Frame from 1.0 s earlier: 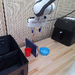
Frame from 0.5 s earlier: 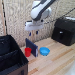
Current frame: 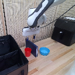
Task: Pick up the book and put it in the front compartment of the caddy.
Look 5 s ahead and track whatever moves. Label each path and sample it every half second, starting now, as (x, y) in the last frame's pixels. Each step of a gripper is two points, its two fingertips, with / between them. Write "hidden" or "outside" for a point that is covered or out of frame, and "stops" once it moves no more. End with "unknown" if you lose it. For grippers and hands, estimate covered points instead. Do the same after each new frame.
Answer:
dark blue book: (32, 47) (32, 47) (32, 47) (32, 45) (33, 38) (35, 30) (35, 24) (33, 21) (29, 20) (25, 20) (20, 20)
gripper: (34, 38)/(28, 40) (33, 42)/(27, 44) (32, 44)/(28, 45) (31, 43)/(30, 43) (32, 35)/(30, 35) (35, 27)/(33, 27) (36, 20)/(34, 20) (34, 17)/(32, 17) (31, 16)/(29, 16) (28, 16)/(26, 16) (24, 16)/(22, 15)

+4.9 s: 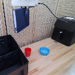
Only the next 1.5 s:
dark blue book: (21, 19) (14, 24) (9, 33) (5, 44)
gripper: (25, 15)/(23, 15) (19, 20)/(17, 20) (14, 26)/(12, 26) (9, 38)/(7, 37)

